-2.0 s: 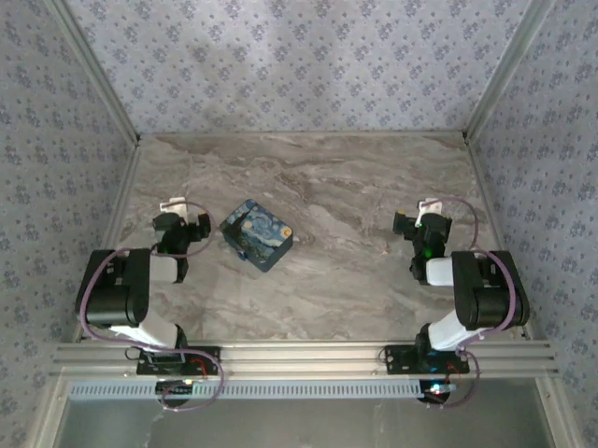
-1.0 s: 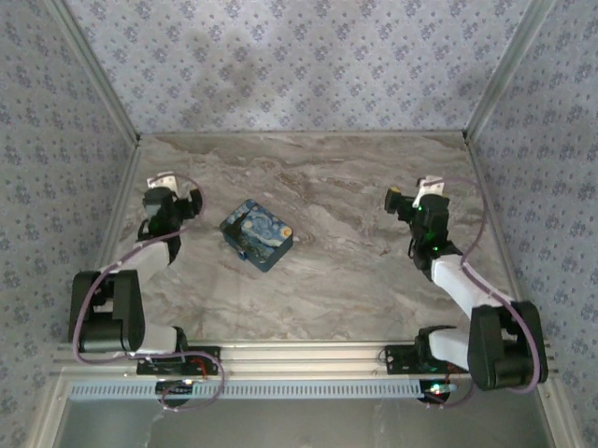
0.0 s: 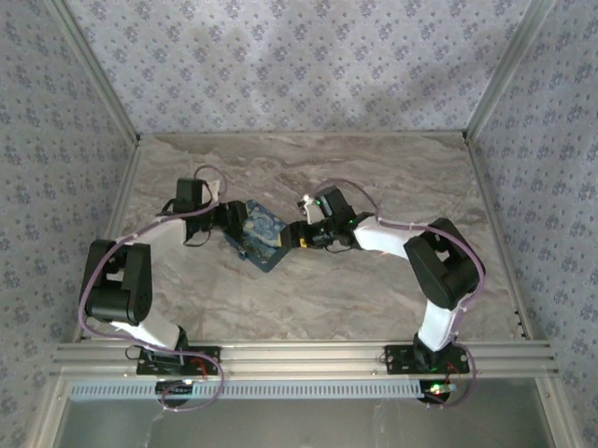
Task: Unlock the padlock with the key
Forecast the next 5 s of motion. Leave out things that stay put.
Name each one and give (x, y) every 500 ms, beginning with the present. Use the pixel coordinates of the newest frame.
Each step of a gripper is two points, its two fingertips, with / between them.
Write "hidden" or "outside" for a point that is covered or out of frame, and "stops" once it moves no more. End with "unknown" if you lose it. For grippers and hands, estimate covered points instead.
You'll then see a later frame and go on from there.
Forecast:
blue Starry Night box with padlock: (257, 235) (282, 230) (301, 217) stops
small silver key: (385, 250) (385, 250) (385, 250) (385, 250) (385, 250) (385, 250) (385, 250) (376, 233) (360, 205) (330, 193) (323, 187)
robot's left gripper: (231, 215)/(246, 211) (253, 223)/(266, 221) (272, 215)/(287, 212) (249, 218)/(275, 212) (242, 222)/(265, 212) (258, 230)/(281, 222) (258, 230)/(281, 222) (259, 229)/(282, 220) (276, 210)/(295, 205) (315, 192)/(324, 195) (326, 192)/(330, 197)
robot's right gripper: (280, 241)/(294, 242) (302, 219)/(314, 223) (317, 199)/(331, 204) (341, 200)/(360, 206) (384, 227)/(396, 232) (385, 245)/(392, 249) (390, 244)/(391, 245) (390, 233)/(391, 234) (367, 205)/(367, 206) (329, 191)/(330, 191) (325, 182)/(325, 182)

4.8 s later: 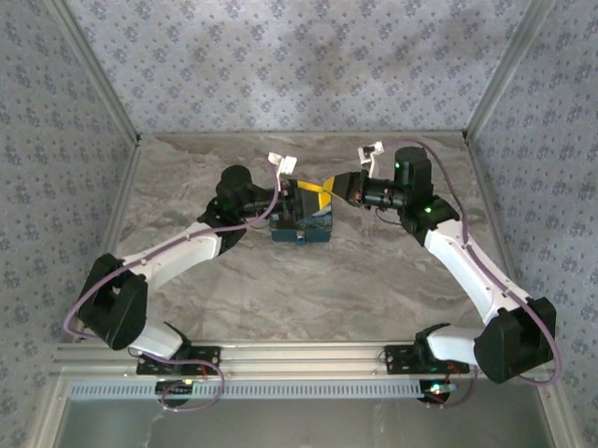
robot's left gripper: (323, 191)/(329, 197) (328, 195)/(330, 197) (325, 199)/(327, 200) (324, 201)/(324, 201) (320, 194)/(328, 201) (330, 192)/(332, 194) (330, 194)/(332, 196) (329, 191)/(335, 196) (334, 198)/(335, 199) stops

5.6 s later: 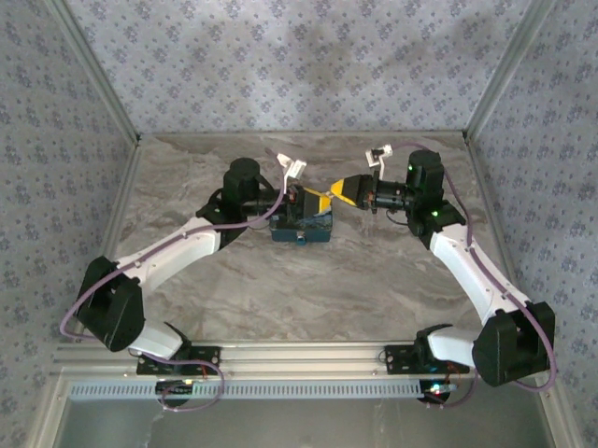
small silver key: (329, 193) (328, 194) (327, 195) (326, 198) (326, 199) (326, 198) (327, 196) (325, 202) (322, 210) (320, 217) (320, 217)
robot's left gripper: (329, 201)/(329, 202) (328, 201)/(328, 201) (328, 202)/(328, 202) (328, 204)/(328, 204) (324, 201)/(326, 203) (323, 201)/(325, 203) (324, 200)/(324, 200) (322, 206)/(322, 206) (318, 216)/(318, 216) (318, 222)/(318, 222) (317, 221)/(317, 221)
robot's right gripper: (332, 189)/(332, 189) (332, 189)/(332, 190) (330, 194)/(332, 196) (329, 198)/(330, 198) (329, 198)/(330, 198) (330, 195)/(330, 196) (330, 193)/(330, 193) (346, 191)/(351, 194) (331, 207)/(337, 206) (321, 213)/(325, 211) (322, 216)/(324, 215)

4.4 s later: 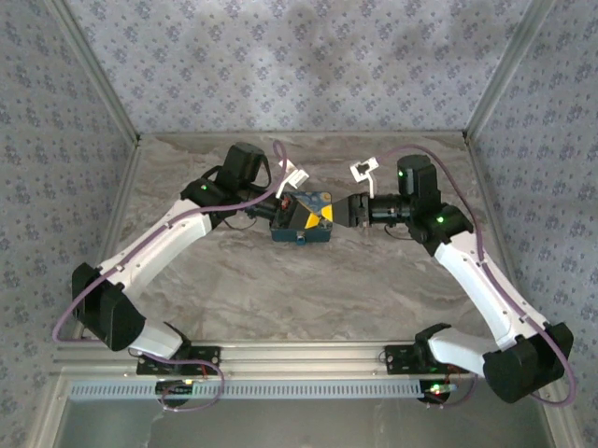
small silver key: (320, 217) (320, 217) (320, 215) (321, 203) (321, 187) (319, 182) (319, 181) (317, 184) (313, 187) (315, 184) (317, 177)
robot's left gripper: (317, 221)/(317, 221) (317, 221)/(317, 221) (315, 220)/(315, 220) (298, 192)/(308, 188) (316, 189)/(321, 176) (320, 181)/(323, 172) (322, 177)/(322, 175) (320, 175)/(320, 175) (313, 184)/(313, 184) (314, 172)/(314, 172) (319, 165)/(319, 165)
robot's right gripper: (323, 212)/(327, 210) (321, 215)/(324, 214) (323, 216)/(323, 216) (331, 197)/(332, 196) (324, 183)/(325, 183) (322, 184)/(323, 184) (320, 184)/(320, 183) (315, 195)/(325, 185) (352, 183)/(368, 179) (338, 171)/(343, 172) (321, 175)/(322, 174)

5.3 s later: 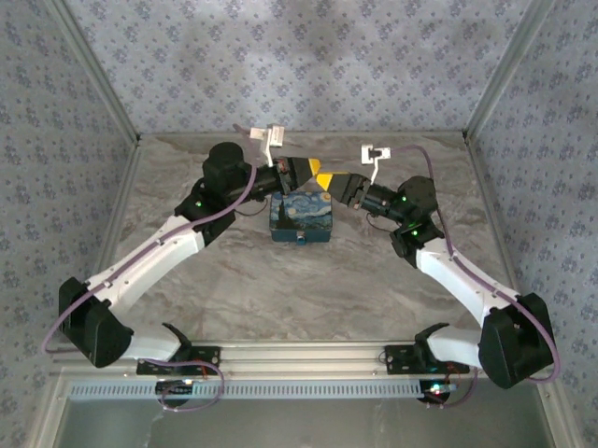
small silver key: (317, 175) (315, 174) (314, 175) (313, 175) (313, 175) (313, 176) (314, 176) (315, 176) (322, 170) (332, 162) hidden
robot's left gripper: (318, 163)/(318, 163) (318, 164)/(318, 164) (316, 163)/(316, 163) (315, 165)/(315, 165) (315, 164)/(315, 164) (315, 163)/(315, 163) (316, 165)/(316, 165) (317, 164)/(317, 164) (288, 166)/(299, 164) (277, 227)/(300, 224) (286, 244)/(311, 247)
robot's right gripper: (318, 177)/(318, 177) (315, 177)/(315, 177) (315, 176)/(315, 176) (315, 178)/(315, 178) (317, 177)/(317, 176) (316, 177)/(316, 177) (316, 179)/(317, 179) (318, 179)/(318, 178) (328, 177)/(328, 177) (335, 163)/(335, 163) (324, 165)/(325, 165)

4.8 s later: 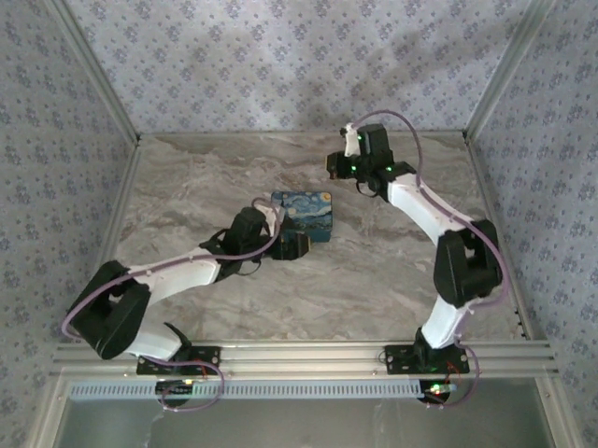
robot's left gripper: (283, 241)/(307, 242) (288, 243)/(313, 248) (294, 245)/(320, 254) (303, 240)/(326, 251) (304, 237)/(325, 245) (293, 235)/(315, 239) (297, 238)/(309, 240) (297, 236)/(311, 238) (298, 237)/(316, 238) (302, 240)/(315, 242) (305, 243)/(316, 244)
robot's right gripper: (328, 162)/(329, 162) (322, 165)/(323, 165) (320, 172)/(321, 172) (319, 176)/(319, 176) (316, 182)/(317, 182) stops

